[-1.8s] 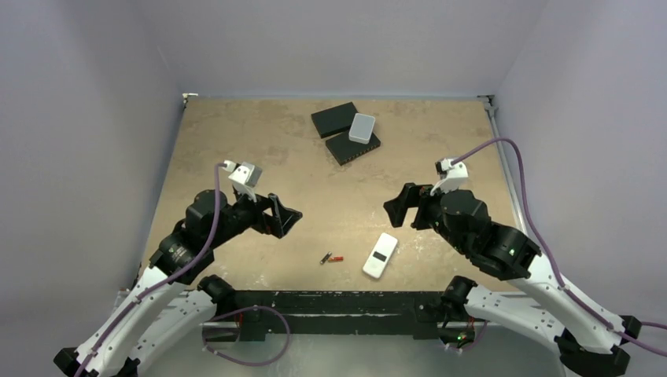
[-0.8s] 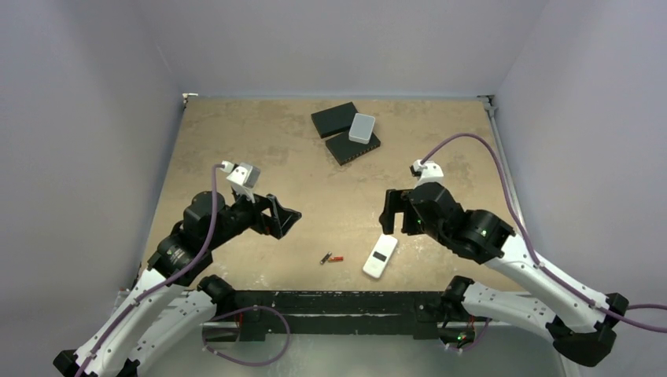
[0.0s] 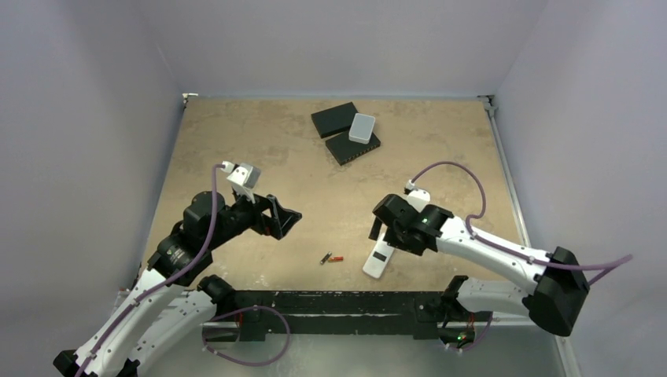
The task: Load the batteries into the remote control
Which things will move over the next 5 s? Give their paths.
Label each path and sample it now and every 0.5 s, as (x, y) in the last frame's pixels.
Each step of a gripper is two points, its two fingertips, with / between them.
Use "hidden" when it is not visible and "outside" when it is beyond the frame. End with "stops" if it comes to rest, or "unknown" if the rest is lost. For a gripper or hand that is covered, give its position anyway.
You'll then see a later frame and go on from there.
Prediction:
white remote control: (380, 255) (380, 255) (380, 255) (380, 255) (380, 255) (380, 255) (380, 255) (379, 255) (366, 248) (352, 241) (336, 249)
white battery cover: (373, 270) (373, 270) (373, 270) (373, 270) (373, 270) (373, 270) (374, 270) (375, 270) (367, 264) (358, 257) hidden
robot's left gripper: (275, 201)/(300, 213) (276, 202)/(301, 215) (278, 202)/(302, 216) (278, 203)/(302, 216) (278, 203)/(302, 217) (278, 202)/(301, 217) (278, 202)/(301, 217) (278, 203)/(302, 217) (280, 203)/(304, 217) (288, 213)/(311, 221) (296, 225)/(316, 227)
robot's right gripper: (376, 235)/(406, 245) (374, 240)/(403, 251) (366, 241)/(395, 253) (364, 249)/(392, 261) (367, 253)/(394, 267) (369, 256)/(393, 268) (369, 258)/(389, 267) (370, 257)/(388, 264) (362, 252)/(382, 253) (347, 249)/(366, 242) (335, 267)/(348, 250)

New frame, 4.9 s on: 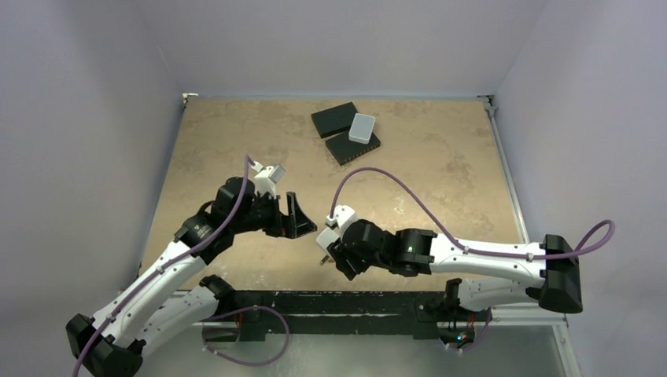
white remote control: (337, 249) (332, 251) (327, 253) (324, 255) (323, 256) (322, 251) (320, 244) (316, 237) (319, 231) (324, 227) (325, 229)
white battery cover: hidden hidden hidden hidden hidden hidden (340, 246) (337, 237) (341, 230) (348, 227) (349, 229)
robot's left gripper: (295, 223)/(315, 226) (299, 235)/(314, 237) (302, 249)/(311, 250) (305, 252)/(311, 253) (307, 252)/(309, 253) (307, 250)/(309, 250) (302, 241)/(304, 242) (298, 236)/(299, 237) (301, 231)/(302, 232) (306, 227)/(306, 228) (307, 229)/(307, 230)
robot's right gripper: (338, 265)/(352, 249) (330, 271)/(339, 251) (326, 266)/(333, 244) (327, 270)/(333, 247) (327, 270)/(333, 248) (330, 268)/(337, 245) (338, 260)/(355, 230) (348, 241)/(370, 227) (348, 220)/(366, 215) (344, 229)/(357, 222) (346, 227)/(355, 221)

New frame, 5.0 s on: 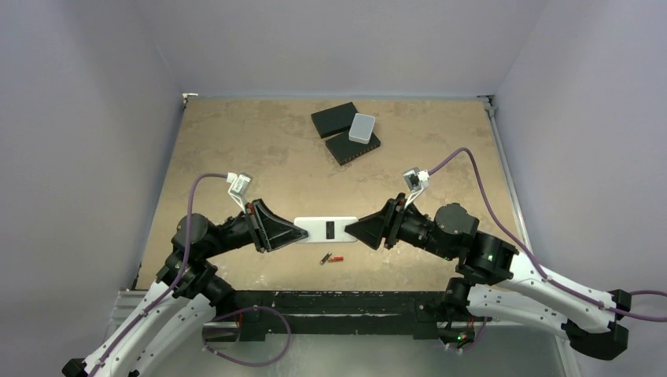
white remote control: (325, 229) (325, 229) (327, 232) (327, 233) (326, 228) (320, 223) (313, 224) (311, 228) stops
white battery cover: (349, 229) (349, 229) (352, 232) (357, 234) (365, 232) (366, 228) (360, 219) (357, 213) (356, 216) (354, 220) (354, 222)
robot's right gripper: (346, 227)/(355, 221) (345, 227)/(351, 224) (348, 228)/(352, 226) (353, 231)/(356, 229) (366, 229)/(366, 228) (365, 226)/(365, 225) (357, 213)/(358, 213) (355, 207)/(355, 207) (352, 211)/(353, 211) (352, 216)/(352, 216) (351, 219)/(354, 219)

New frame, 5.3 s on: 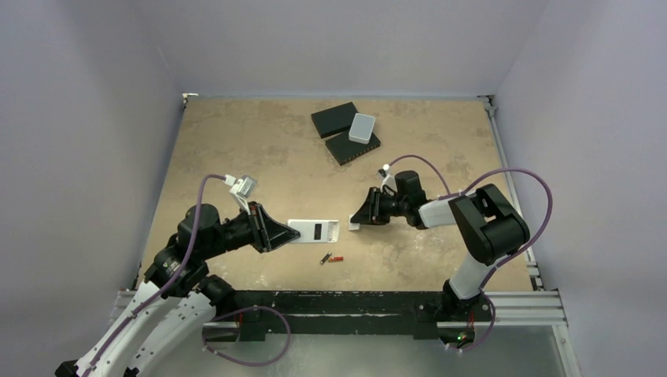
white remote control: (314, 231) (314, 231) (314, 232) (316, 236) (321, 245) (326, 254) (328, 260) (328, 266) stops
robot's left gripper: (296, 230)/(299, 232) (296, 230)/(299, 231) (297, 230)/(299, 231) (300, 233)/(302, 234) (304, 241)/(307, 242) (310, 248)/(312, 249) (312, 255)/(314, 256) (313, 259)/(315, 259) stops
robot's right gripper: (351, 219)/(356, 220) (352, 217)/(359, 219) (359, 216)/(368, 218) (368, 211)/(380, 210) (367, 222)/(379, 212) (353, 260)/(357, 240) (334, 265)/(344, 239) (323, 280)/(337, 248) (325, 279)/(340, 247) (324, 282)/(338, 250) (321, 282)/(335, 251)

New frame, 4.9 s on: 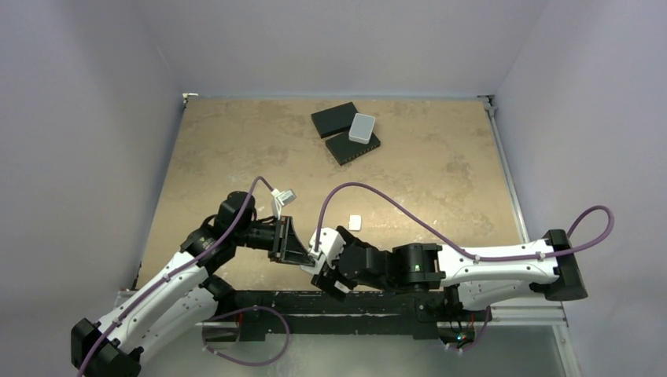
white remote control: (326, 270) (327, 269) (330, 263) (334, 253) (329, 236) (324, 231) (325, 229) (329, 230) (332, 235) (328, 252) (327, 259)
black battery: hidden hidden hidden hidden (325, 258) (325, 258) (325, 258) (325, 258) (325, 258) (320, 268) (320, 277)
red battery: hidden hidden hidden hidden (336, 259) (336, 259) (336, 259) (336, 259) (336, 259) (332, 270) (335, 278)
robot's left gripper: (313, 262)/(314, 262) (313, 261)/(315, 261) (307, 262)/(316, 261) (286, 237)/(302, 238) (272, 236)/(290, 238) stops
robot's right gripper: (321, 282)/(336, 250) (323, 278)/(333, 257) (324, 276)/(335, 256) (330, 259)/(342, 241) (324, 240)/(336, 225) (313, 233)/(327, 222) (313, 229)/(329, 220) (321, 231)/(337, 223) (323, 237)/(338, 227) (319, 256)/(330, 241) (322, 270)/(329, 253)

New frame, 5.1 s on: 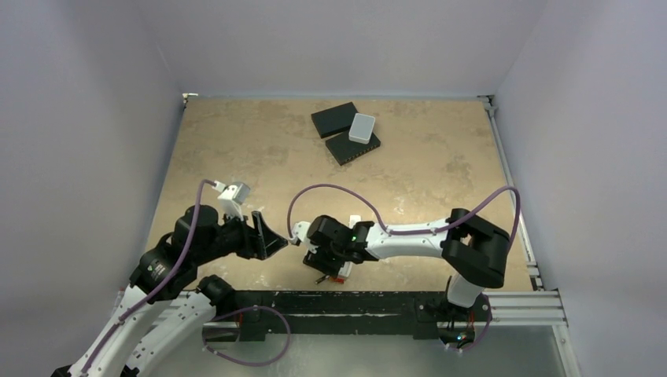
robot's left gripper: (269, 237)/(286, 240) (268, 237)/(285, 241) (267, 237)/(285, 241) (273, 237)/(290, 239) (288, 241)/(304, 240) (297, 241)/(312, 240) (303, 238)/(319, 236) (306, 238)/(322, 236) (306, 239)/(322, 238) (304, 247)/(318, 246) (302, 252)/(316, 250)
robot's right gripper: (324, 271)/(330, 253) (323, 271)/(328, 250) (323, 269)/(332, 246) (336, 259)/(351, 248) (355, 266)/(356, 266) (350, 269)/(350, 269) (350, 280)/(350, 280) (344, 280)/(344, 280) (346, 276)/(346, 275) (343, 267)/(343, 266) (341, 260)/(342, 259)

